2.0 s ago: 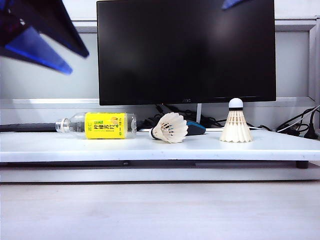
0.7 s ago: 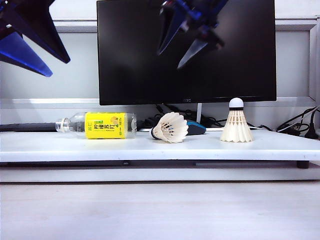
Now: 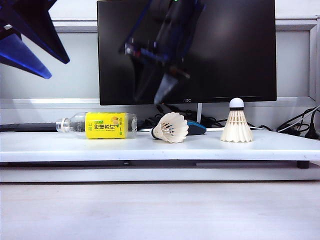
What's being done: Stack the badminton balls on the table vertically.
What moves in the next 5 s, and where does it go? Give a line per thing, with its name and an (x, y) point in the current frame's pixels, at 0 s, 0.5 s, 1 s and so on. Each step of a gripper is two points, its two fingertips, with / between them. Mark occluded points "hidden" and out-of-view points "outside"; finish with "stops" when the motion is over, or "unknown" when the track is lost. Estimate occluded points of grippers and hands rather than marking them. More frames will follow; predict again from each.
white feather shuttlecock: (170, 128) (170, 128) (170, 128) (170, 128) (171, 128) (171, 128) (171, 128) (170, 125) (165, 98) (165, 61) hidden
robot's right gripper: (134, 99)/(153, 105) (135, 115)/(154, 119) (144, 119)/(163, 122) (143, 128)/(161, 132) (148, 131)/(163, 134) (148, 134)/(162, 136) (145, 138)/(159, 140) (149, 139)/(160, 139) (141, 107)/(151, 108) (147, 54)/(157, 57) outside

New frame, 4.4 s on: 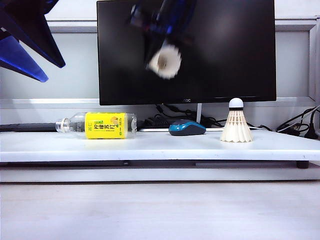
white feather shuttlecock: (165, 61) hidden hidden hidden hidden hidden hidden hidden (254, 32) (245, 67) (241, 86)
robot's left gripper: (52, 84)/(67, 70) (52, 84)/(67, 70) (51, 84)/(66, 70) (58, 80)/(72, 63) (77, 74)/(92, 49) (90, 64)/(108, 33) (90, 64)/(108, 33) (80, 85)/(99, 58) (84, 84)/(103, 60) (82, 83)/(103, 64) (82, 84)/(103, 64)
robot's right gripper: (144, 66)/(154, 68) (169, 3)/(179, 7) outside outside outside outside outside outside (237, 11)/(250, 13) (234, 56)/(246, 58) (228, 72)/(240, 73)

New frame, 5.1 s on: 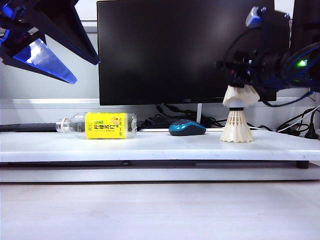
white feather shuttlecock: (241, 89) (240, 99) (239, 106) (239, 109) stops
robot's left gripper: (82, 84)/(103, 64) (81, 84)/(102, 64) (81, 84)/(102, 65) (82, 83)/(103, 63) (82, 83)/(103, 65) (80, 29)/(103, 7) outside outside outside outside outside
robot's right gripper: (228, 73)/(240, 75) (226, 95)/(238, 97) (226, 94)/(238, 95) (224, 97)/(239, 99) (221, 79)/(244, 82) outside outside outside outside outside outside

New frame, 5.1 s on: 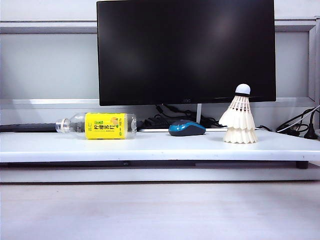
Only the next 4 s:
robot's left gripper: outside (5, 47)/(6, 46) (8, 78)/(9, 78) (4, 83)/(5, 83) outside outside outside outside outside

